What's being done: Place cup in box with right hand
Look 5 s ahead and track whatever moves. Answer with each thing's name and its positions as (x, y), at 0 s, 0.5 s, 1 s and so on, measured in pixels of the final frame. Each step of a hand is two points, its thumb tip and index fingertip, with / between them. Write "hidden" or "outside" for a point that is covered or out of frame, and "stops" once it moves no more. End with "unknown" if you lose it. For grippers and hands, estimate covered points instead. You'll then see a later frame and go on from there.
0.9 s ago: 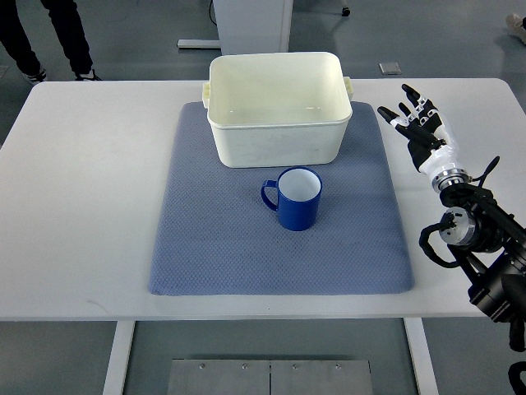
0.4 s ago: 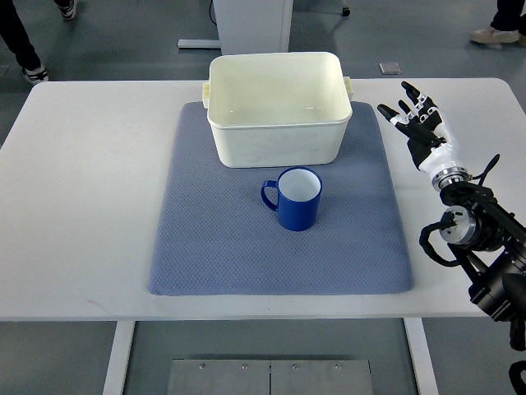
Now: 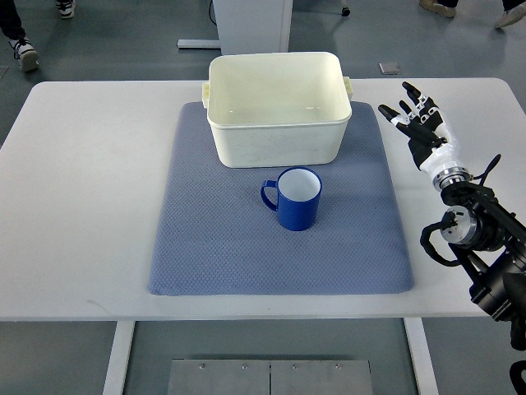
right robot hand: (380, 108)/(404, 83) (377, 99)/(401, 73) (377, 95)/(401, 69) (375, 77)/(396, 42) (341, 116)/(350, 64) (317, 153)/(320, 96) (301, 179)/(304, 125) (289, 188)/(293, 136) (281, 195)/(285, 145) (277, 202)/(281, 152) (275, 208)/(279, 159)

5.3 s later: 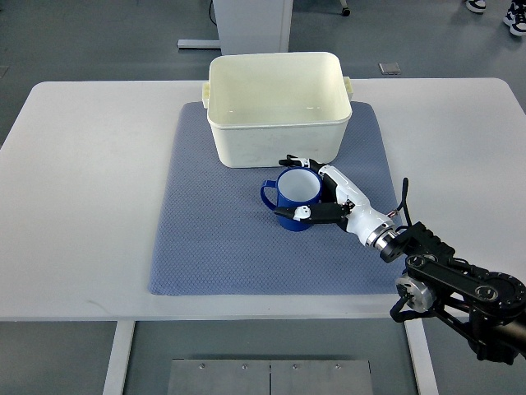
blue mug: (296, 198) (295, 201) (299, 197) (325, 168) (362, 109) (344, 61) (313, 66) (303, 78) (302, 103) (302, 116) (302, 117)
right robot hand: (275, 211)/(279, 162) (275, 208)/(278, 166) (279, 201)/(282, 164) (305, 175)/(306, 133) (340, 118)/(342, 72) (320, 66)/(326, 21) (288, 66)/(298, 28) (279, 75)/(290, 40) (278, 91)/(290, 49) (286, 91)/(299, 45) (320, 77)/(335, 32)

